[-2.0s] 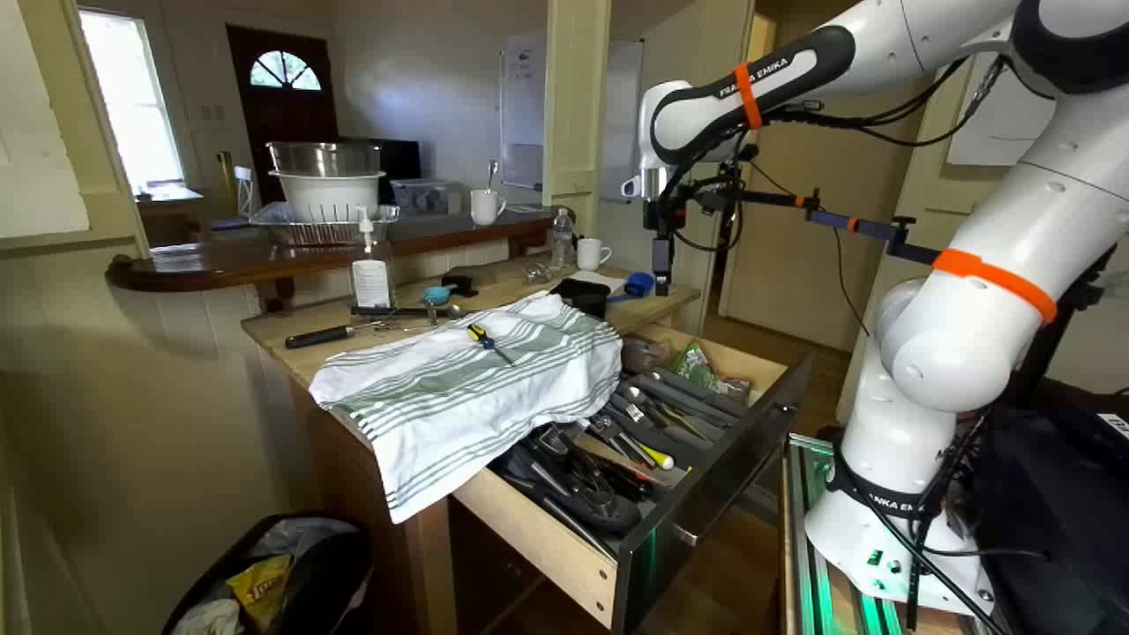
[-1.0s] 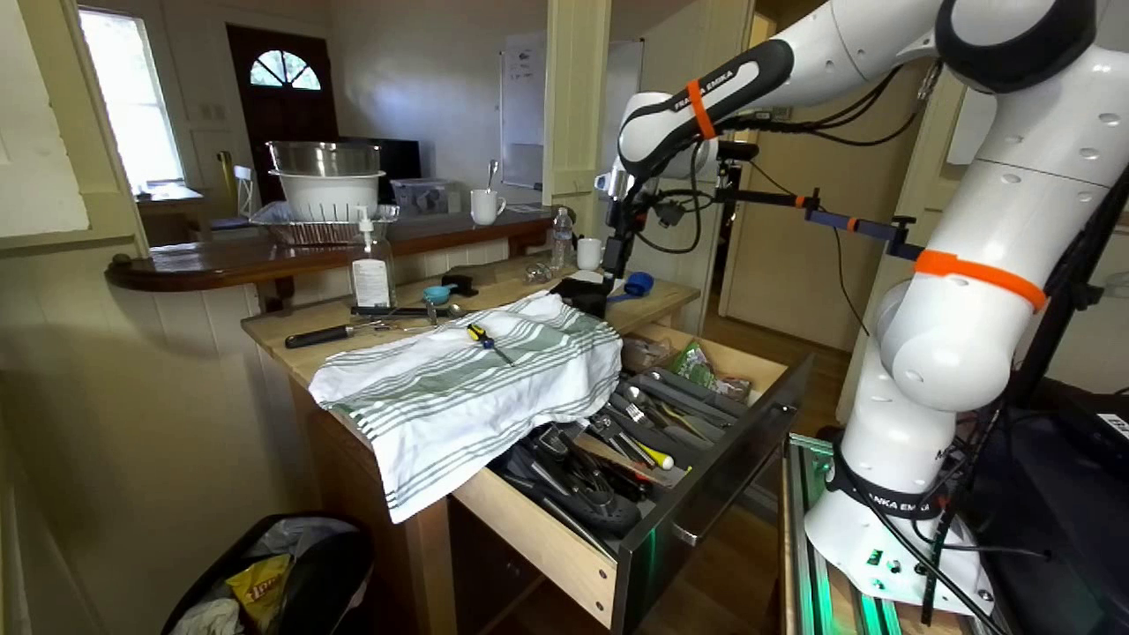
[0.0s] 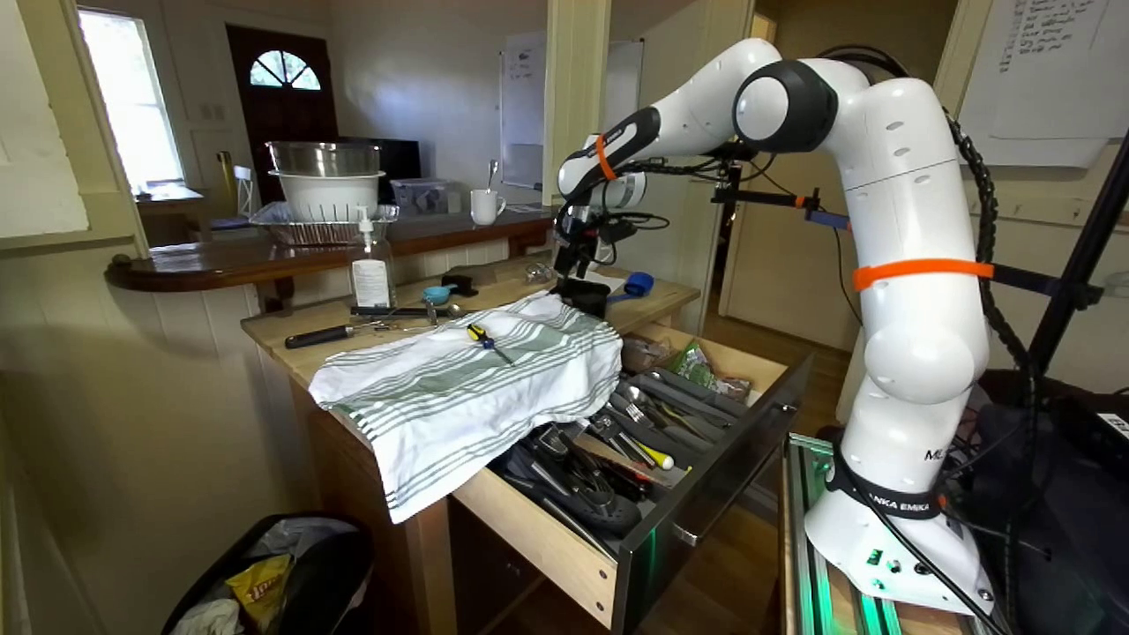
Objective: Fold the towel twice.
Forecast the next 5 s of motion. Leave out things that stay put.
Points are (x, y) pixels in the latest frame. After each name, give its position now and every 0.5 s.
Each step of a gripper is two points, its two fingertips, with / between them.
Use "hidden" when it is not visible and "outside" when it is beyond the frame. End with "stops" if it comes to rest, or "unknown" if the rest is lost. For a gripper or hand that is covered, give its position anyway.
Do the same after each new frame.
gripper: (580, 279)/(562, 288) (577, 279)/(559, 288) (571, 288)/(552, 296) (564, 293)/(543, 299) (556, 302)/(545, 304) (549, 300)/(547, 300) (519, 281)/(517, 281) (486, 293)/(484, 293) (465, 327)/(459, 327) (459, 313)/(444, 319) (452, 313)/(431, 321)

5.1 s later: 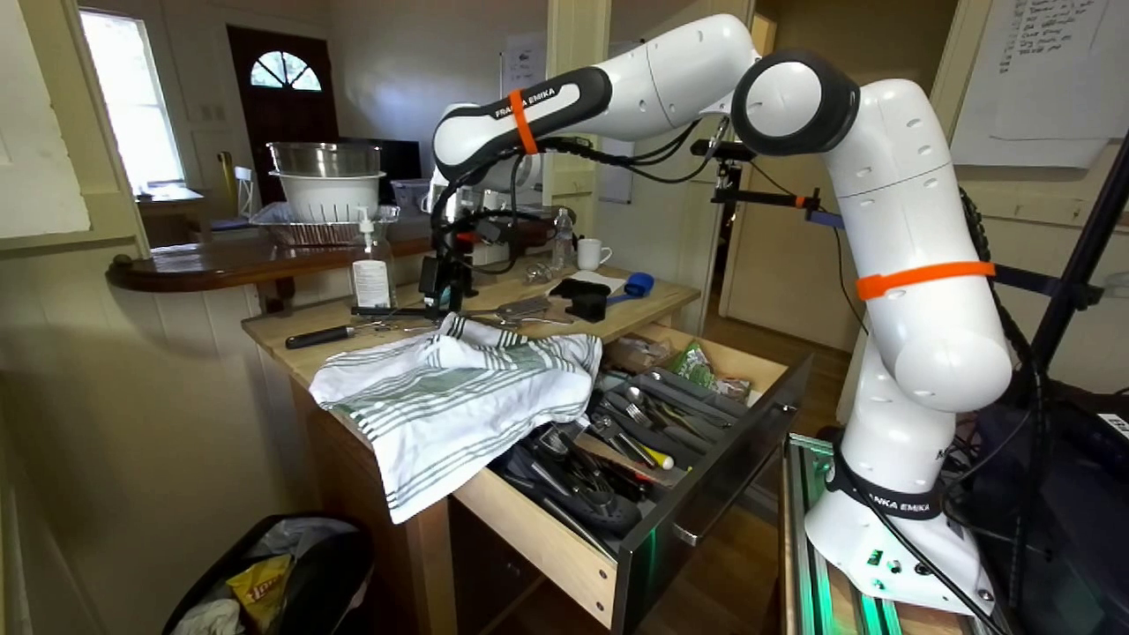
white towel with green stripes: (453, 399) (453, 399) (453, 399) (453, 399) (453, 399) (454, 398) (457, 395) (460, 392) (465, 387) (473, 379) (478, 374)
gripper: (454, 312)/(433, 320) (448, 308)/(424, 320) (411, 327)/(379, 358) (393, 339)/(359, 372) (387, 359)/(351, 393) (380, 379)/(337, 415) (377, 387)/(346, 415) (359, 393)/(353, 398) (388, 347)/(386, 350) (411, 327)/(409, 329) (432, 315)/(430, 316)

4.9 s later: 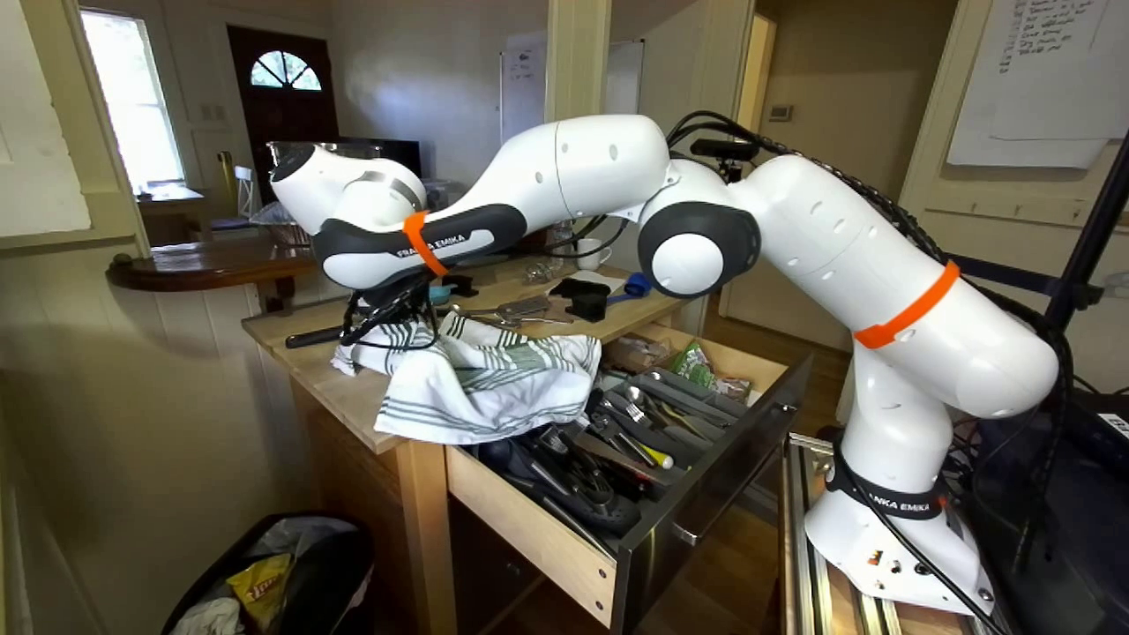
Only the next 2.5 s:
white towel with green stripes: (475, 376) (501, 360) (514, 356) stops
gripper: (423, 319)/(421, 322) (498, 291)/(496, 293) (548, 288)/(546, 290) (533, 292)/(520, 310) (493, 259)/(457, 285) (470, 263)/(425, 281)

